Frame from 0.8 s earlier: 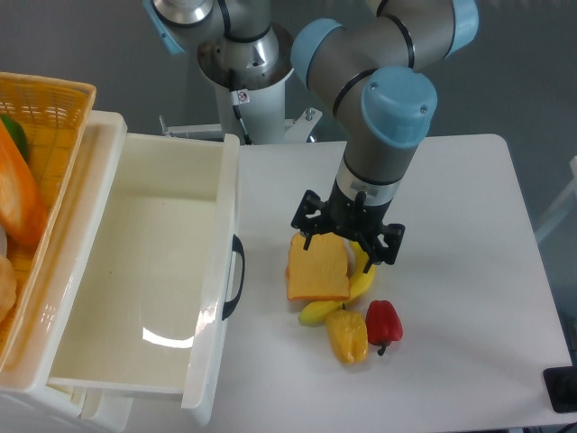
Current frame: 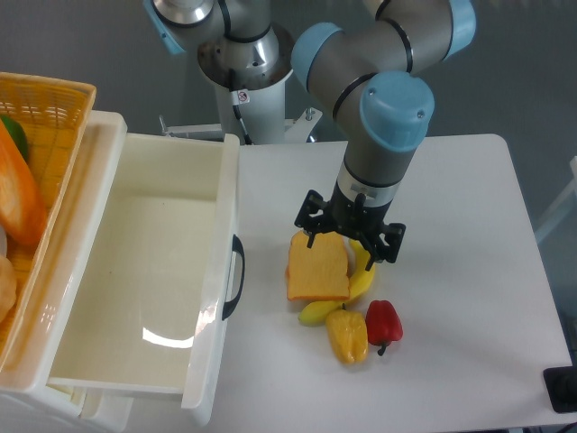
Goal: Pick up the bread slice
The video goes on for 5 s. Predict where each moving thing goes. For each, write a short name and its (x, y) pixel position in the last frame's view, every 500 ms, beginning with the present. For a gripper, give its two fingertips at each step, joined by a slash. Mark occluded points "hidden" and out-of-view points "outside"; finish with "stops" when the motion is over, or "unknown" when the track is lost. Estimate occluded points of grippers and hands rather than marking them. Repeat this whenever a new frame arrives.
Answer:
bread slice: (318, 268) (318, 268) (318, 268) (318, 268) (318, 268) (318, 268) (318, 268) (318, 268) (319, 270) (323, 276) (332, 259)
yellow bell pepper: (347, 336) (347, 336) (347, 336) (347, 336) (347, 336) (347, 336) (347, 336) (347, 336) (348, 337) (352, 347) (353, 349)
gripper: (369, 263)/(317, 242) (362, 268)/(313, 249) (346, 269)/(302, 250) (353, 263)/(310, 245) (363, 261)/(320, 244) (367, 262)/(325, 246) (364, 263)/(322, 248) (359, 264)/(318, 248) (337, 258)/(335, 257) (343, 259)/(343, 259) (353, 243)/(353, 243)

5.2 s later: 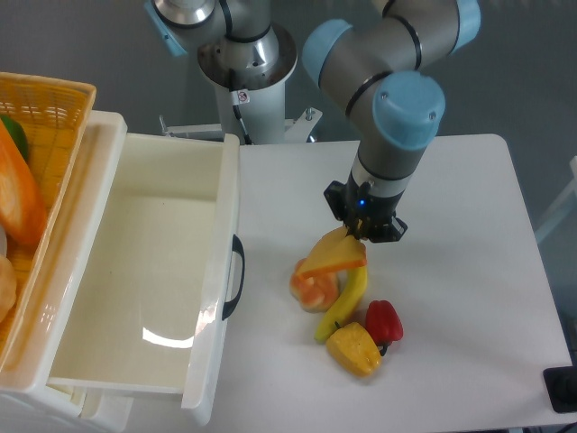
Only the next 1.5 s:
bread slice: (334, 253) (336, 245) (338, 240) (340, 239)
gripper: (359, 236)/(359, 236) (360, 228)/(360, 228) (368, 225)/(368, 225) unknown

